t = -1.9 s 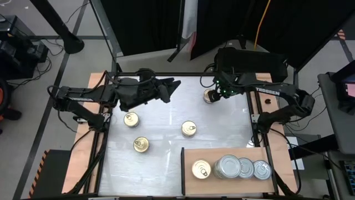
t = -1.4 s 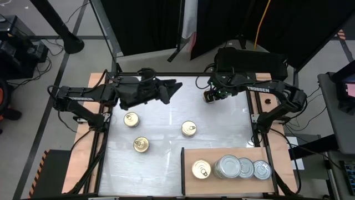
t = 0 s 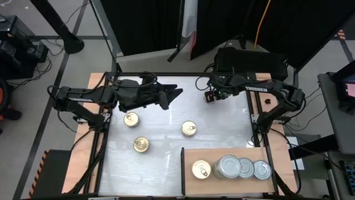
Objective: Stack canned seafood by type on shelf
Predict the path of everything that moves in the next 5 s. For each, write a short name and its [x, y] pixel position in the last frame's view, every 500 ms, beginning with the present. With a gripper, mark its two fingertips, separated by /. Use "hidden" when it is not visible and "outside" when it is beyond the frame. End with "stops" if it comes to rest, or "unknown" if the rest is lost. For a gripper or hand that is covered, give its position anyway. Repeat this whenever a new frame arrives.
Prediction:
small gold-lidded can: [211, 97] [211, 97] [215, 99] [217, 100] [220, 101] [218, 103] [217, 105] [216, 105] [216, 105] [219, 107] [221, 108]
robot's left gripper: [178, 85]/[183, 90] [178, 86]/[183, 90] [178, 87]/[183, 91] [178, 87]/[183, 91] [178, 86]/[183, 91] [178, 91]/[183, 96] stops
robot's right gripper: [217, 97]/[217, 96] [217, 98]/[217, 98] [219, 101]/[219, 101] [225, 110]/[225, 110] [226, 108]/[231, 99] [217, 105]/[223, 94] [218, 105]/[222, 98] [222, 103]/[223, 103] [224, 106]/[224, 106] [226, 109]/[226, 109] [230, 114]/[230, 114]

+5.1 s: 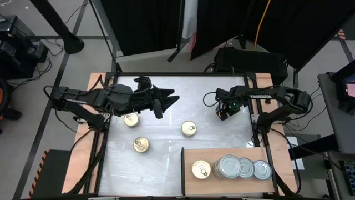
small gold-lidded can: [221, 108] [221, 108] [221, 108] [221, 108] hidden hidden hidden [220, 95] [216, 89] [211, 82] [206, 77]
robot's left gripper: [175, 90]/[180, 97] [172, 89]/[177, 95] [172, 88]/[177, 94] [172, 88]/[177, 95] [172, 86]/[177, 94] [172, 87]/[177, 95] [172, 86]/[177, 94] [173, 85]/[176, 93] [172, 80]/[169, 79] [187, 84]/[186, 83] [191, 79]/[193, 79]
robot's right gripper: [230, 114]/[230, 114] [235, 114]/[236, 113] [226, 111]/[225, 97] [226, 113]/[218, 102] [224, 114]/[214, 105] [224, 112]/[216, 104] [228, 108]/[224, 103] [220, 102]/[221, 97] [221, 74]/[216, 74] [213, 69]/[207, 70] [206, 70]/[202, 71]

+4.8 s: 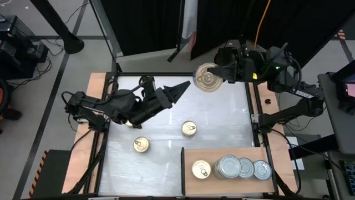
small gold-lidded can: [208, 77] [204, 77] [203, 77] [199, 86] [200, 120] [204, 152] [206, 170] [204, 167] stops
robot's left gripper: [189, 82]/[190, 81] [190, 78]/[193, 78] [193, 80]/[196, 80] [195, 79]/[197, 79] [198, 108]/[199, 109] [200, 162]/[204, 164] [202, 168]/[208, 171] [200, 166]/[207, 168] [191, 168]/[200, 172] [185, 166]/[194, 170] [171, 117]/[178, 121]
robot's right gripper: [210, 69]/[205, 70] [204, 70]/[201, 71] [202, 69]/[198, 71] [200, 70]/[196, 71] [226, 72]/[215, 70] [255, 71]/[247, 68] [253, 73]/[246, 70] [253, 75]/[245, 72] [253, 75]/[245, 72] [249, 77]/[242, 72] [242, 92]/[242, 87]

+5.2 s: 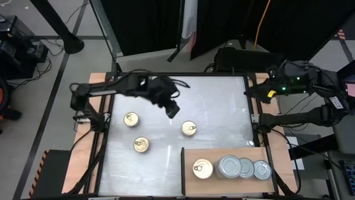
pink and blue labelled can: [189, 129] [189, 129] [189, 129] [189, 129] [189, 129] [188, 129] [184, 132] stops
robot's left gripper: [176, 106]/[179, 110] [185, 111]/[185, 112] [187, 128]/[187, 128] [182, 127]/[182, 128] [181, 132]/[181, 133] [183, 132]/[183, 132] [173, 133]/[173, 134] [169, 126]/[170, 127] [174, 123]/[182, 126] [173, 127]/[184, 132] [175, 131]/[186, 136]
robot's right gripper: [242, 93]/[247, 89] [242, 84]/[250, 84] [242, 84]/[249, 85] [240, 84]/[248, 85] [240, 85]/[248, 84] [240, 85]/[248, 84] [240, 85]/[248, 84] [240, 85]/[248, 84] [232, 86]/[241, 85] stops

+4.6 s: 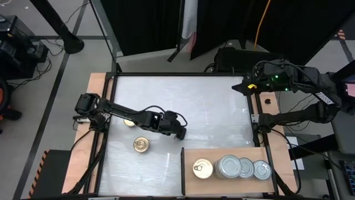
pink and blue labelled can: [180, 134] [182, 133] [192, 127] [194, 94] [197, 97] [202, 101] [203, 102] [223, 97] [212, 99] [201, 102] [195, 105]
robot's left gripper: [174, 128]/[185, 132] [176, 132]/[185, 136] [189, 126]/[192, 132] [190, 94]/[192, 102] [193, 97]/[193, 107] [198, 100]/[199, 110] [196, 94]/[199, 105] [193, 101]/[185, 87] [194, 111]/[189, 93] [194, 110]/[189, 92] [195, 114]/[193, 98]
robot's right gripper: [232, 87]/[241, 86] [232, 88]/[241, 86] [229, 97]/[230, 86] [216, 101]/[213, 82] [208, 106]/[201, 86] [207, 107]/[202, 92] [208, 103]/[205, 94] [230, 101]/[229, 88] [219, 104]/[220, 92] [205, 108]/[206, 98] [199, 111]/[199, 101]

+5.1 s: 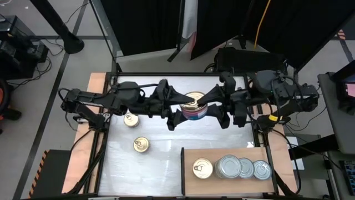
pink and blue labelled can: [194, 106] [195, 108] [195, 110] [195, 114] [193, 130] [198, 146] [203, 163] [202, 164] [204, 166] stops
robot's left gripper: [197, 114]/[195, 100] [196, 116]/[195, 108] [196, 119]/[195, 111] [195, 120]/[194, 113] [189, 139]/[189, 138] [191, 166]/[192, 166] [196, 165]/[198, 167] [196, 163]/[199, 166] [198, 165]/[200, 168] [199, 160]/[203, 165] [201, 161]/[201, 169]
robot's right gripper: [198, 112]/[198, 102] [199, 114]/[198, 105] [199, 116]/[199, 107] [201, 119]/[201, 106] [226, 136]/[219, 116] [254, 117]/[247, 103] [250, 105]/[247, 93] [250, 99]/[247, 87] stops

